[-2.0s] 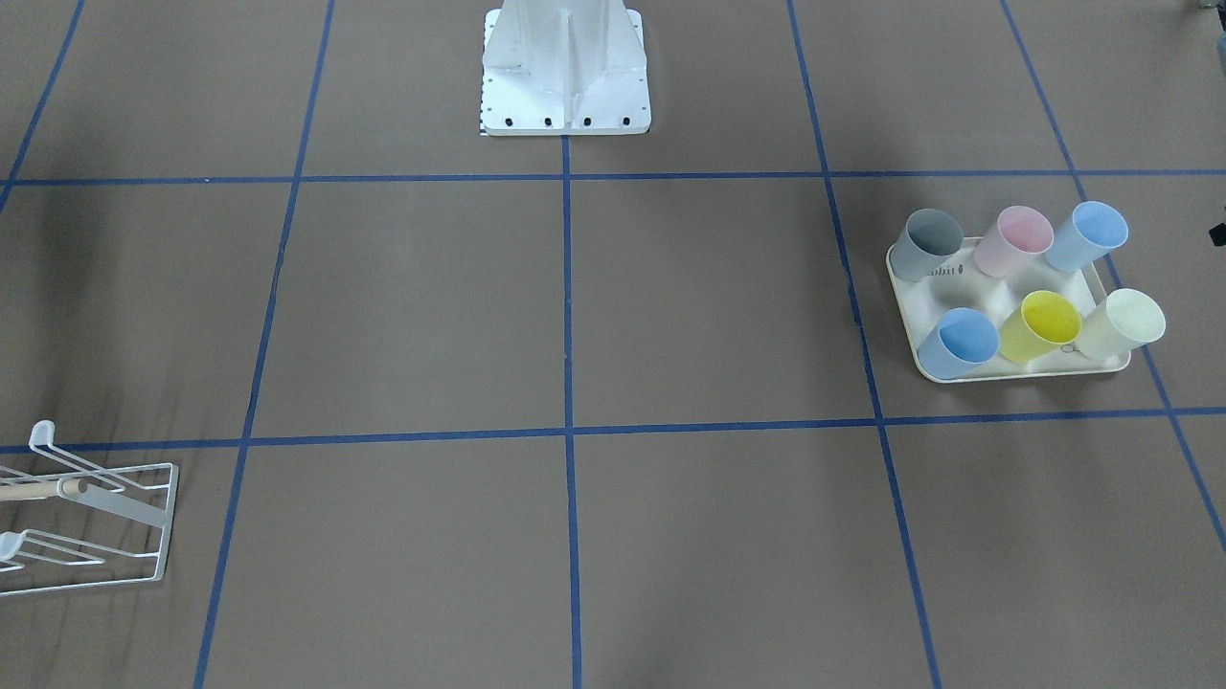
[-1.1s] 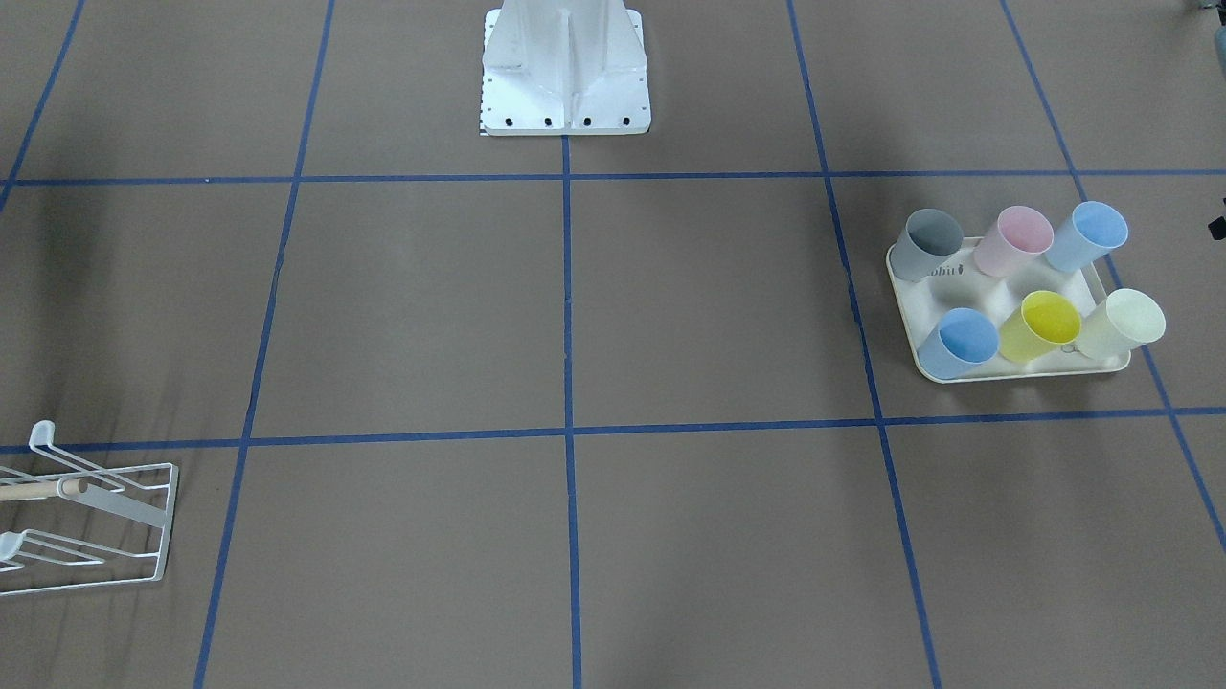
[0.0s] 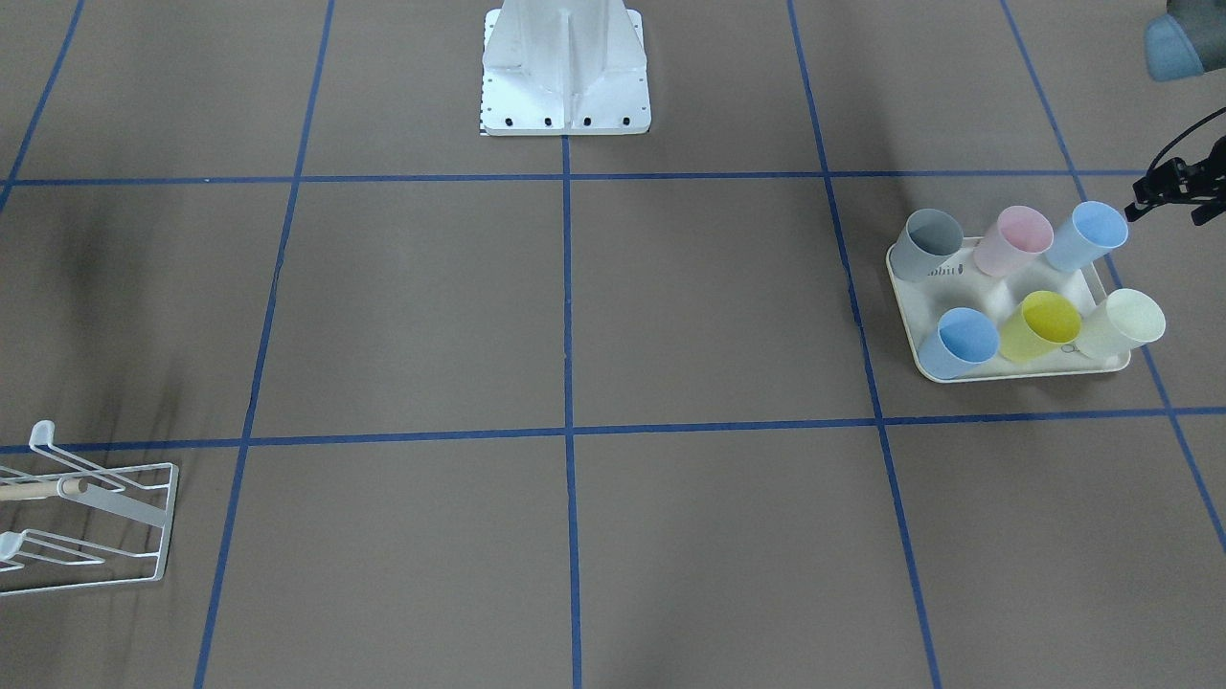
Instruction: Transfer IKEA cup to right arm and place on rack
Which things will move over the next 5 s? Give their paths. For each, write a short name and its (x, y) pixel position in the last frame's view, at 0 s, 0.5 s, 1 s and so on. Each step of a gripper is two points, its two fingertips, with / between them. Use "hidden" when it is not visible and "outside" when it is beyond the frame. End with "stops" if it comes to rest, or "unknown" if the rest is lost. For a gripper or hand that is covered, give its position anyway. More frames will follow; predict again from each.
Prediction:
light blue cup: (1088, 235) (1084, 233) (1081, 231) (1077, 228) (1118, 224) (1091, 221) (979, 218) (810, 221) (639, 205) (583, 141) (530, 81)
robot's left gripper: (1191, 219)/(1129, 215) (1163, 216)/(1103, 210) (1147, 230)/(1093, 224) (1101, 230)/(1098, 230) (1149, 221)/(1147, 221) (1174, 211)/(1171, 211) (1054, 205)/(1053, 205) (825, 220)/(823, 221) (652, 203)/(651, 202) (560, 117)/(559, 117) (552, 73)/(552, 73)
robot's right gripper: outside outside outside (1, 307)/outside (31, 317)/outside (158, 333)/(80, 344) (277, 323)/(215, 330) (362, 267)/(317, 286) (407, 204)/(385, 238) (443, 98)/(449, 157) (477, 43)/(485, 113)

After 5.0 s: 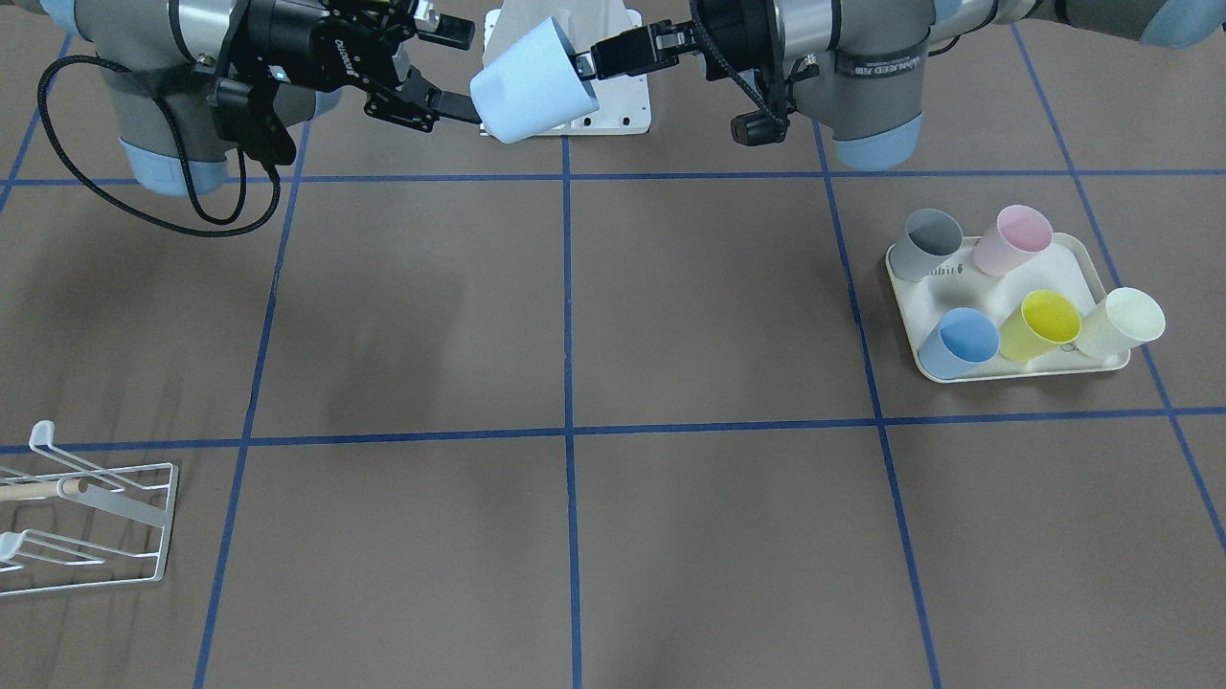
light blue cup: (531, 82) (525, 66) (519, 50) (519, 43) (519, 43) (449, 137) (379, 230) (308, 323) (168, 388) (86, 396) (27, 390)
robot's left gripper: (552, 76)/(552, 75) (546, 52)/(546, 52) (538, 35)/(538, 35) (538, 29)/(538, 29) (541, 32)/(541, 32) (565, 39)/(568, 33) (669, 113)/(686, 99) (811, 226)/(806, 212) (901, 267)/(881, 262) (907, 273)/(886, 271) (907, 273)/(886, 271)
robot's right gripper: (476, 45)/(484, 115) (495, 29)/(502, 101) (499, 27)/(506, 100) (503, 32)/(509, 97) (507, 33)/(513, 90) (502, 36)/(508, 89) (442, 121)/(446, 169) (260, 341)/(234, 367) (90, 389)/(35, 406) (29, 368)/outside (12, 388)/outside

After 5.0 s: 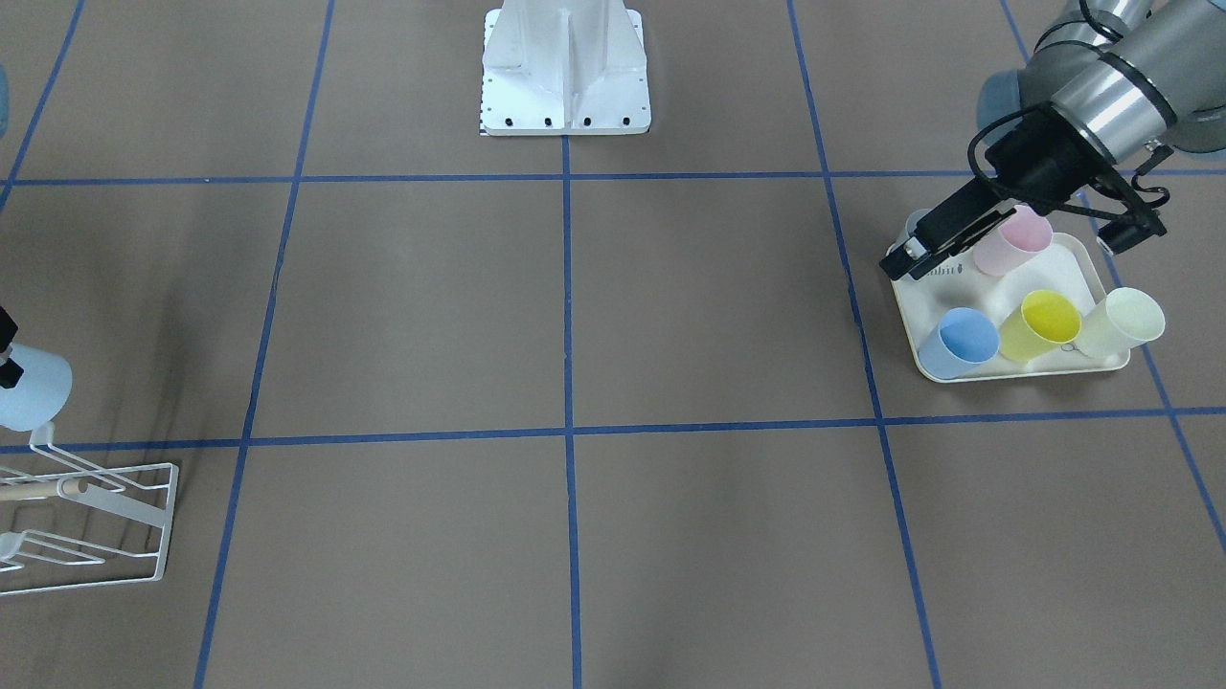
light blue cup: (27, 389) (30, 410) (33, 431) (51, 439) (63, 444) stops
pink cup: (1013, 241) (1013, 241) (1013, 241) (1013, 241) (1013, 241) (1013, 241) (1013, 241) (1013, 241) (1013, 241) (1024, 233) (1038, 222)
robot's left gripper: (907, 273)/(886, 272) (907, 271)/(885, 269) (907, 270)/(886, 267) (931, 271)/(907, 267) (1000, 265)/(963, 257) (1057, 248)/(1012, 240) (1090, 233)/(1040, 232) (1083, 227)/(1031, 229) (1063, 229)/(1021, 232) (1036, 236)/(1030, 236) (1059, 226)/(1058, 226)
robot's right gripper: (11, 387)/outside (22, 413)/outside (33, 429)/outside (60, 429)/outside (65, 406)/outside (74, 385)/outside (94, 380)/(2, 392) (103, 379)/(12, 391) (109, 375)/(18, 388) (116, 365)/(25, 379) (123, 366)/(32, 380)

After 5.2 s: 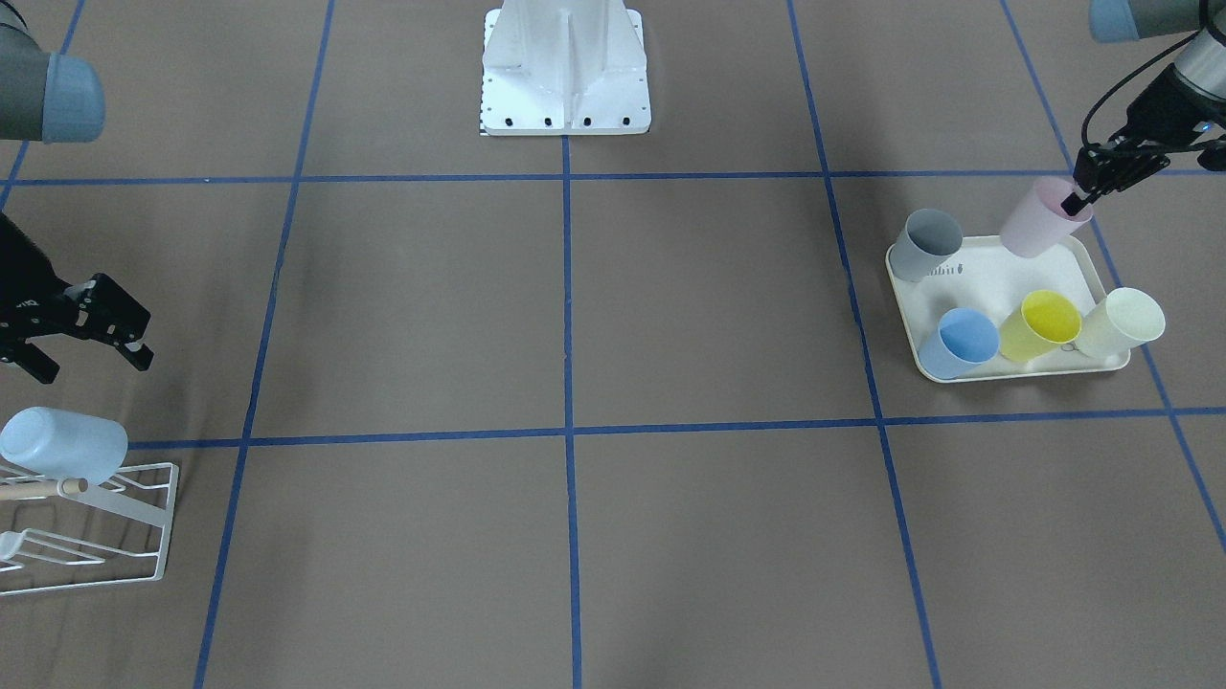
pink cup: (1044, 216) (972, 220) (872, 199) (707, 122) (578, 60) (530, 32) (507, 18) stops
robot's left gripper: (1069, 213)/(1068, 213) (1026, 220)/(1025, 220) (885, 199)/(884, 199) (701, 135)/(701, 135) (606, 60)/(606, 59) (563, 23)/(562, 22) (534, 3)/(534, 3) (530, 3)/(529, 2) (527, 2)/(527, 1) (527, 6)/(525, 2) (540, 11)/outside
robot's right gripper: (146, 364)/(58, 376) (230, 325)/(153, 335) (340, 229)/(292, 263) (383, 112)/(359, 176) (426, 11)/(428, 100) outside/(472, 70) outside/(485, 68) outside/(485, 72) outside/(488, 66) stops

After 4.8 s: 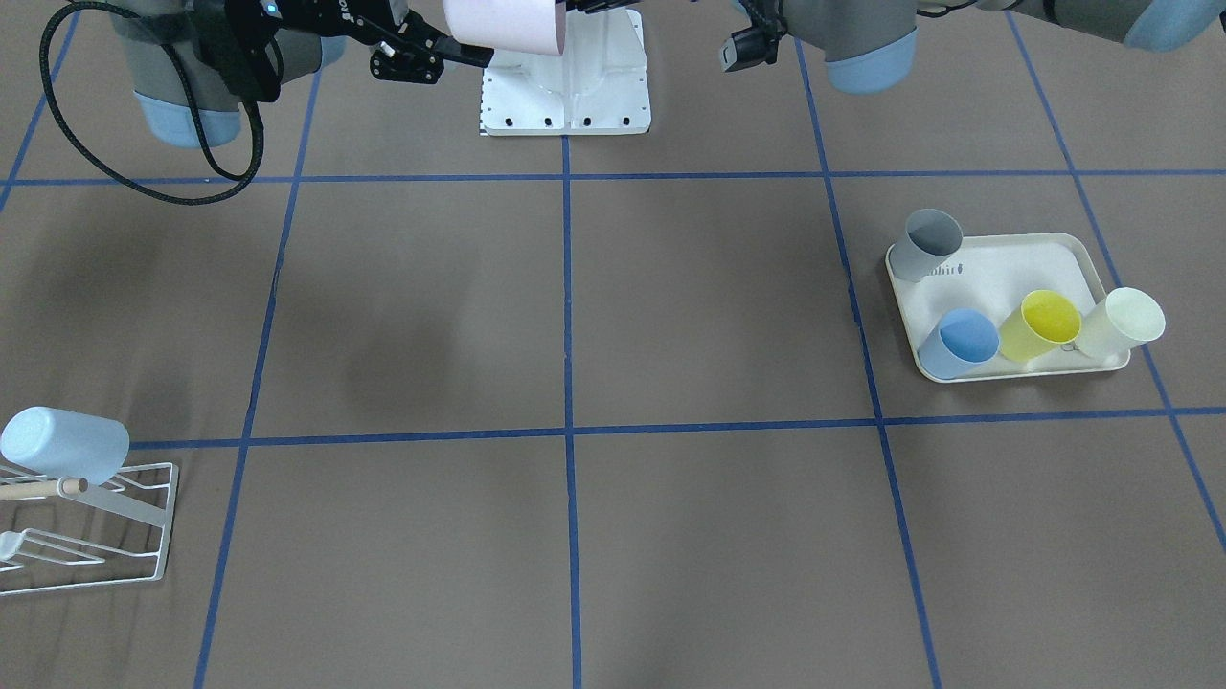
pink cup: (504, 12) (502, 10) (486, 34) (459, 75) (381, 139) (190, 251) (63, 325) hidden hidden hidden hidden
robot's left gripper: (535, 11)/outside (545, 13)/outside (569, 38)/(561, 19) (633, 81)/(631, 62) (737, 160)/(724, 140) (850, 242)/(813, 234) (949, 269)/(889, 270) (966, 274)/(903, 278) stops
robot's right gripper: outside/(491, 58) outside/(490, 56) outside/(486, 61) (462, 12)/(469, 79) (388, 144)/(380, 195) (206, 265)/(176, 298) outside outside outside outside outside

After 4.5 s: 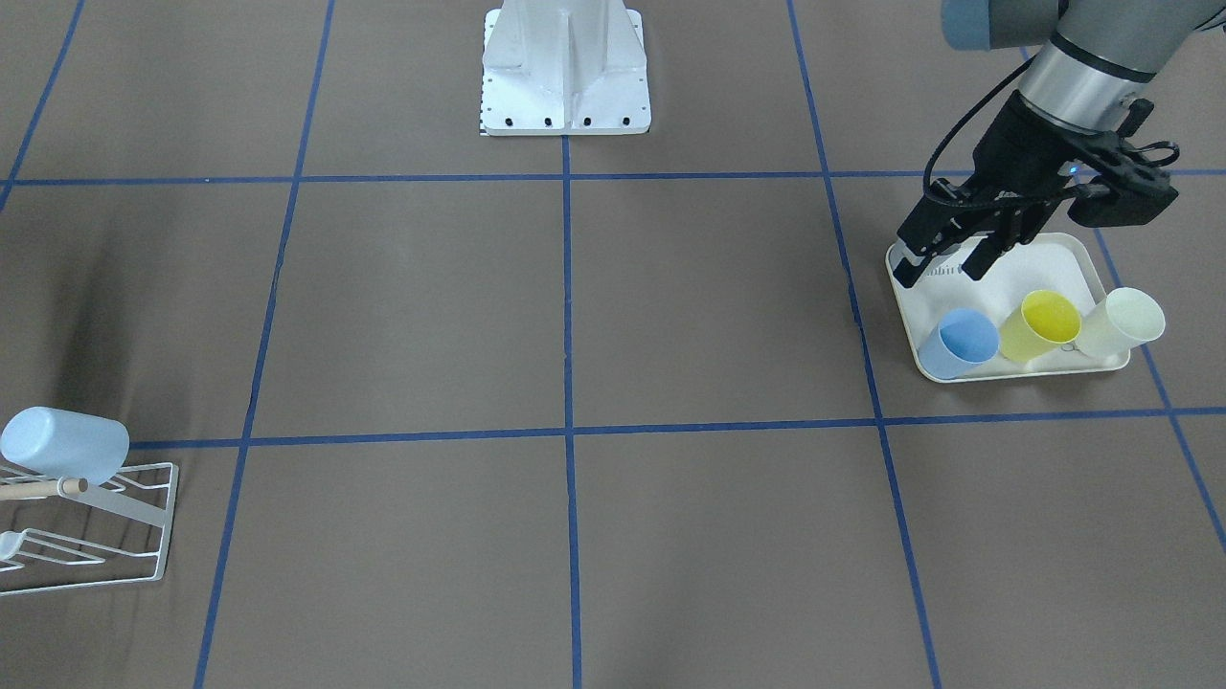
robot's left gripper: (967, 276)/(904, 281) (966, 276)/(903, 281) (966, 276)/(903, 282) (966, 276)/(902, 281) (966, 275)/(902, 281) (983, 273)/(920, 282) (1029, 237)/(961, 251) (1007, 212)/(937, 224) (1004, 225)/(939, 233) (983, 226)/(929, 233) (960, 227)/(926, 230)
robot's right gripper: outside outside outside outside outside (1, 443)/outside (39, 411)/outside (64, 378)/outside (87, 348)/outside (108, 340)/(22, 361) (117, 340)/(31, 360)

